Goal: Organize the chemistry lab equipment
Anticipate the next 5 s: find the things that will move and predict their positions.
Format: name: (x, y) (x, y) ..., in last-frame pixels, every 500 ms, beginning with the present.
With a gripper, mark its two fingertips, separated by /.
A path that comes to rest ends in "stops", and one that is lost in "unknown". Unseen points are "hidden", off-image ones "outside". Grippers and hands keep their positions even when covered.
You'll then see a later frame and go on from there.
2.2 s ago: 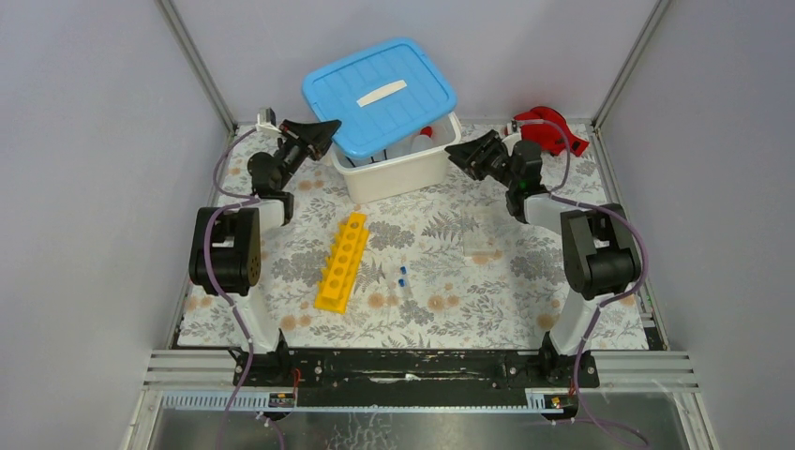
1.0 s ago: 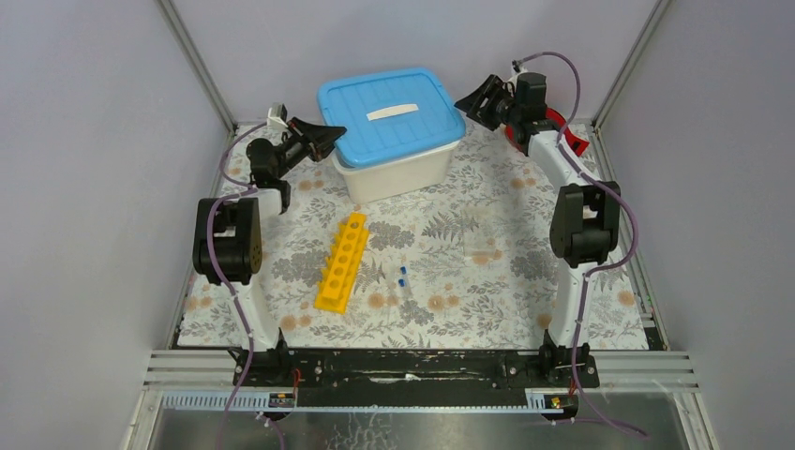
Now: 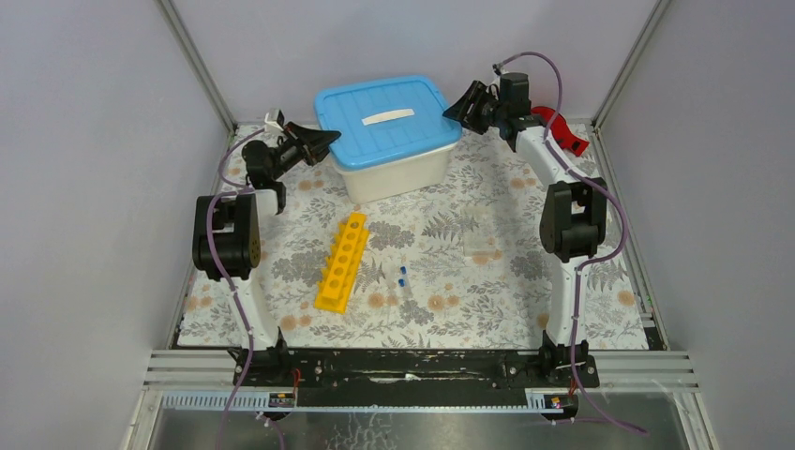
robot's left gripper: (334, 130)/(333, 128) (327, 136)/(325, 130) (324, 143)/(323, 135) (320, 140)/(321, 131) (317, 139)/(320, 130) (313, 141)/(318, 128) (311, 149)/(317, 136) (309, 152)/(316, 138) (307, 152)/(314, 138) stops

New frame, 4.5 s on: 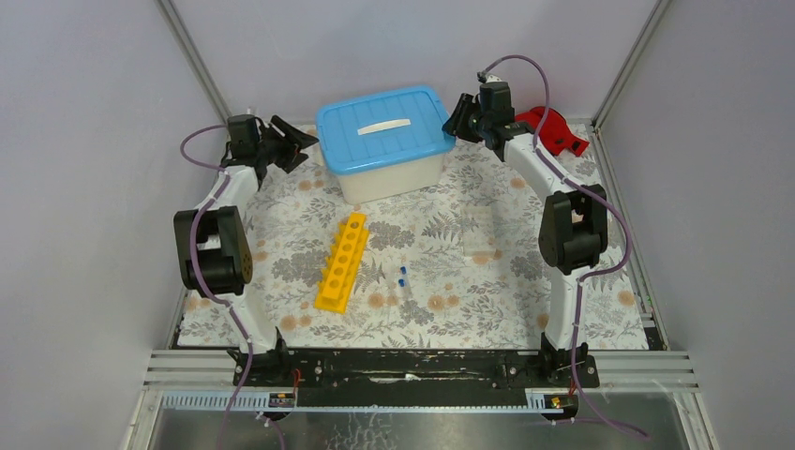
robot's left gripper: (304, 152)/(313, 136) (304, 156)/(314, 133) (319, 157)/(326, 135) (322, 148)/(332, 132) (322, 140)/(336, 130) (319, 142)/(335, 136) (321, 135)/(321, 135) (321, 135)/(321, 135) (318, 131)/(318, 131) stops
robot's right gripper: (445, 128)/(455, 131) (445, 128)/(456, 131) (446, 128)/(456, 131) (446, 128)/(456, 131) (448, 128)/(458, 131) (448, 128)/(458, 131) (448, 128)/(459, 131) (450, 128)/(466, 133) (462, 115)/(479, 123) (450, 117)/(464, 125) (447, 115)/(459, 124)

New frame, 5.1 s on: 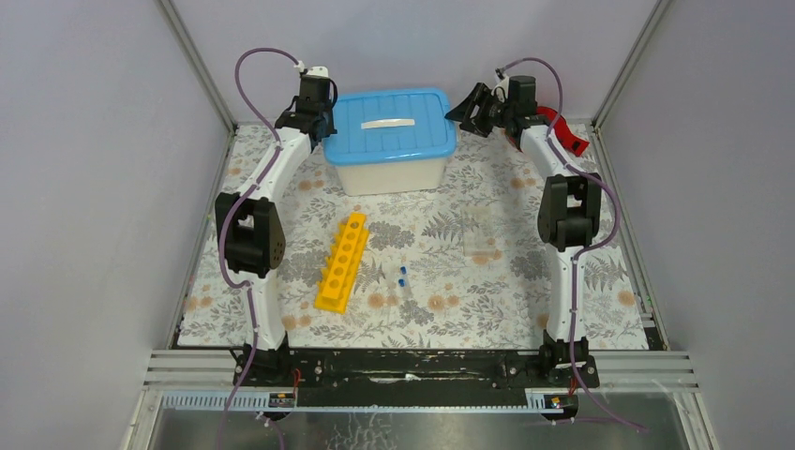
robot's left gripper: (315, 127)/(315, 127) (316, 127)/(316, 127) (316, 127)/(316, 127) (316, 127)/(316, 127) (317, 127)/(317, 127) (316, 127)/(316, 127) (316, 126)/(316, 126) (316, 125)/(317, 125) (304, 127)/(325, 122) (315, 117)/(340, 110) (312, 152)/(339, 144)

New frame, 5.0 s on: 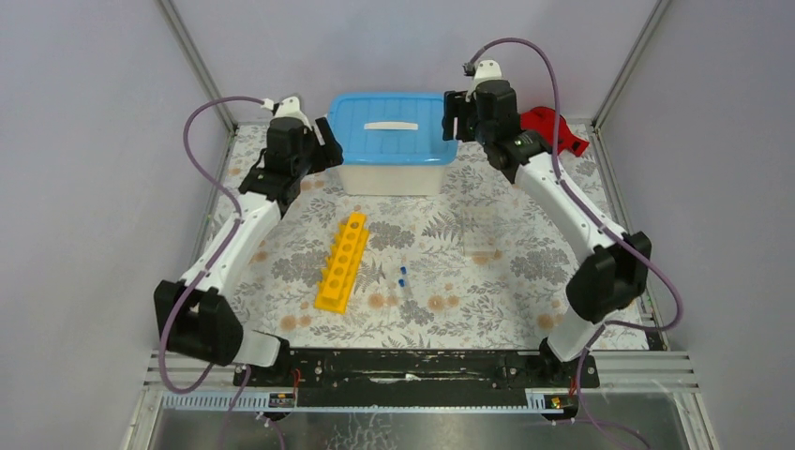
robot's left gripper: (312, 154)/(339, 146) (329, 150)/(357, 155) (333, 179)/(359, 185) (304, 208)/(333, 202) (300, 210)/(330, 204) (300, 210)/(329, 203) (301, 210)/(330, 204) (301, 210)/(330, 204) (301, 210)/(330, 203) (301, 209)/(331, 202) (313, 204)/(342, 200)
robot's right gripper: (443, 122)/(471, 118) (434, 157)/(465, 144) (406, 204)/(428, 193) (386, 258)/(402, 247) (392, 281)/(401, 274) (393, 290)/(400, 285) (393, 293)/(399, 289) (395, 300)/(400, 297) (395, 302)/(399, 298) (397, 302)/(398, 300) (398, 293)/(399, 292)

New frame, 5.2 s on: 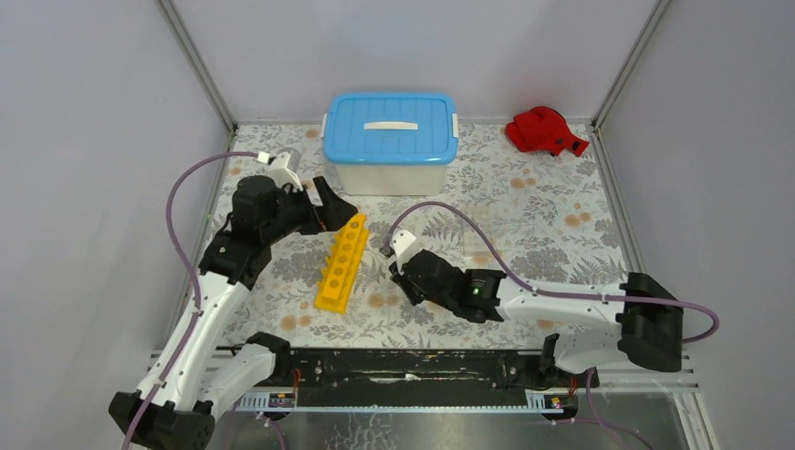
robot's left gripper: (331, 211)/(358, 209) (360, 233)/(377, 232) (364, 244)/(379, 242) (368, 247)/(377, 246) (368, 253)/(373, 253) (370, 256)/(371, 256) (366, 244)/(366, 244) (344, 203)/(344, 203) (340, 207)/(340, 207) (339, 210)/(339, 210) (341, 217)/(341, 217)
robot's right gripper: (397, 280)/(398, 279) (393, 267)/(394, 266) (389, 267)/(390, 266) (383, 269)/(384, 268) (381, 268)/(382, 267) (381, 270)/(382, 269) (377, 278)/(387, 261) (391, 263)/(407, 245) (403, 254)/(422, 239) stops

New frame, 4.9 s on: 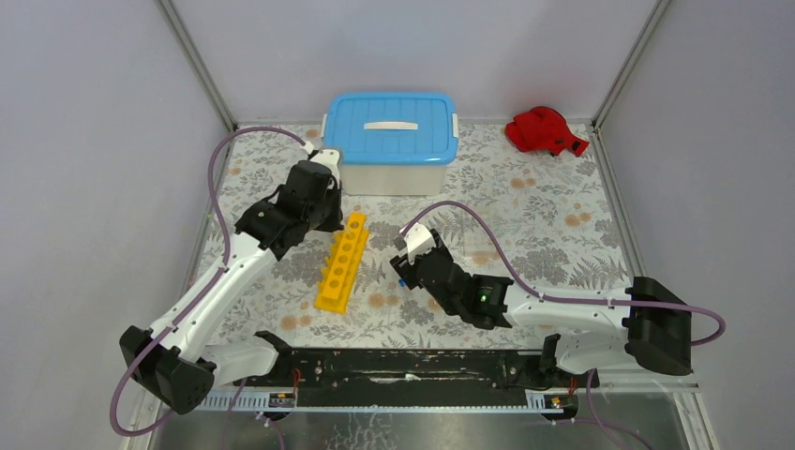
robot's left gripper: (341, 215)/(341, 215) (342, 227)/(342, 227) (350, 231)/(350, 231) (352, 233)/(352, 233) (350, 235)/(353, 236) (342, 235)/(359, 238) (341, 221)/(359, 224) (337, 215)/(356, 218) stops
robot's right gripper: (402, 259)/(422, 243) (403, 261)/(423, 245) (402, 263)/(422, 248) (402, 263)/(422, 248) (401, 264)/(422, 249) (400, 272)/(420, 256) (385, 289)/(403, 278) (388, 298)/(402, 292) (387, 302)/(400, 297) stops

